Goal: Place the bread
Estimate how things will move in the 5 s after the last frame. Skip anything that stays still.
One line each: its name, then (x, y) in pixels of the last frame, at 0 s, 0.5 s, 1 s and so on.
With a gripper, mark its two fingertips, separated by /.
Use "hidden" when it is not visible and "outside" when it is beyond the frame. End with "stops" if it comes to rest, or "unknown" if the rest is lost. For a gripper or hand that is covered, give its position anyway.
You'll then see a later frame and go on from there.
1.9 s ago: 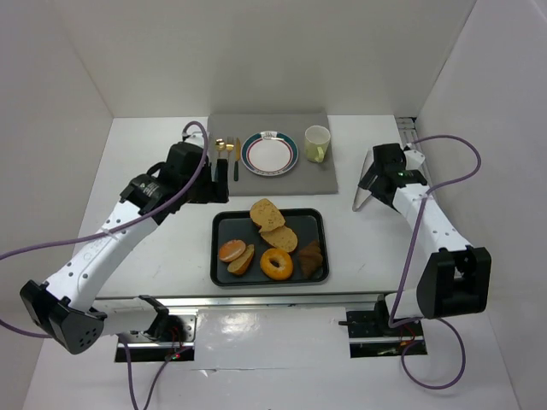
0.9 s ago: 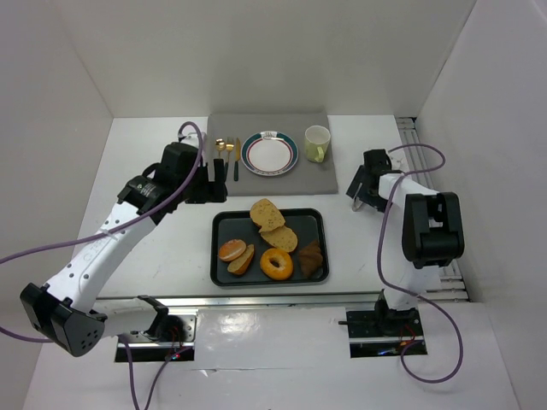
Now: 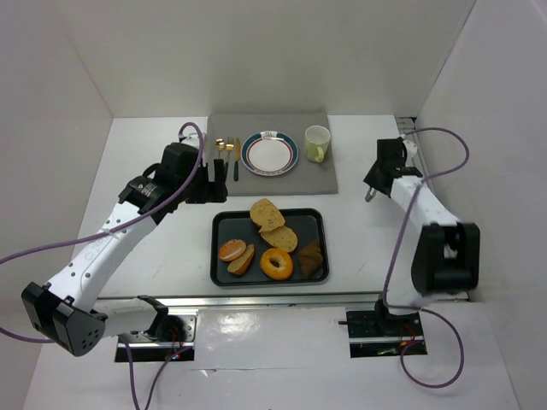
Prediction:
metal tongs: (381, 173) (318, 217) (302, 227) (301, 222) (299, 186) (291, 162) (291, 155) (307, 217) (314, 249) (311, 231) (298, 181)
seeded bread slice: (267, 215) (267, 215) (267, 215) (265, 209) (263, 167) (270, 152) stops
oval seeded bread slice: (279, 237) (279, 237) (279, 237) (279, 237) (279, 237) (279, 237) (279, 237) (279, 237) (277, 233) (270, 215) (266, 159)
robot's left gripper: (197, 192)/(227, 191) (187, 183)/(216, 181) (186, 183)/(216, 180) (187, 186)/(216, 183) (184, 185)/(213, 182) (175, 184)/(205, 180) (174, 186)/(204, 183) stops
robot's right gripper: (371, 181)/(379, 185) (310, 224)/(321, 225) (297, 230)/(311, 231) (299, 231)/(306, 231) (299, 199)/(304, 199) (289, 166)/(294, 167) (287, 157)/(301, 159) (308, 228)/(322, 228) (311, 259)/(323, 258) (312, 242)/(315, 241) (295, 182)/(299, 182)

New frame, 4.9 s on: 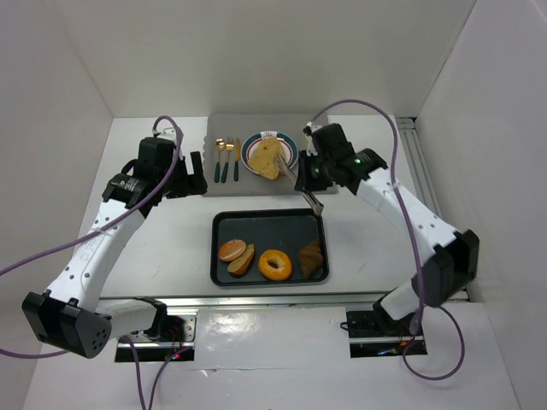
metal tongs: (298, 184) (296, 165) (294, 148) (296, 166) (321, 230) (318, 261) (308, 266) (300, 227) (273, 165) (272, 155) (282, 152)
oval seeded bread slice: (265, 161) (270, 147) (275, 143) (279, 143) (279, 143) (279, 143) (279, 143) (279, 143) hidden hidden hidden
orange bagel: (275, 265) (275, 265) (275, 265) (275, 265) (275, 265) (275, 265) (275, 261) (267, 217) (256, 153) (257, 148) (257, 148)
robot's left gripper: (177, 188)/(206, 184) (179, 197)/(208, 193) stops
robot's right gripper: (297, 187)/(301, 187) (294, 165)/(298, 165) (290, 154)/(302, 155) (297, 178)/(310, 177) (330, 246)/(345, 246) (309, 268)/(323, 264) (304, 272)/(316, 268) (296, 227)/(304, 225) (269, 164)/(277, 162) (267, 161)/(281, 158) (270, 154)/(286, 151)

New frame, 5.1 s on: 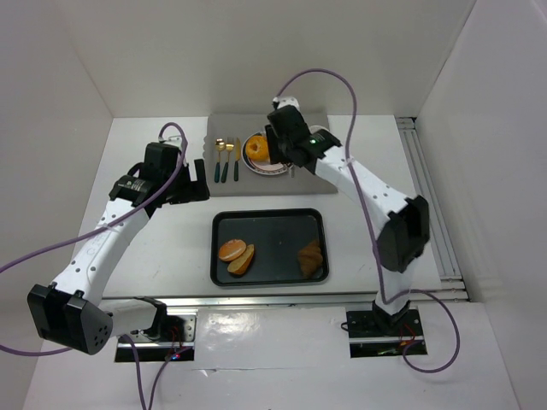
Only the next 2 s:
metal tongs: (284, 152) (350, 171) (366, 180) stops
robot's right gripper: (276, 154)/(292, 151) (362, 185)/(378, 190) (358, 179)/(375, 187) (363, 151)/(388, 163) (342, 187)/(368, 196)

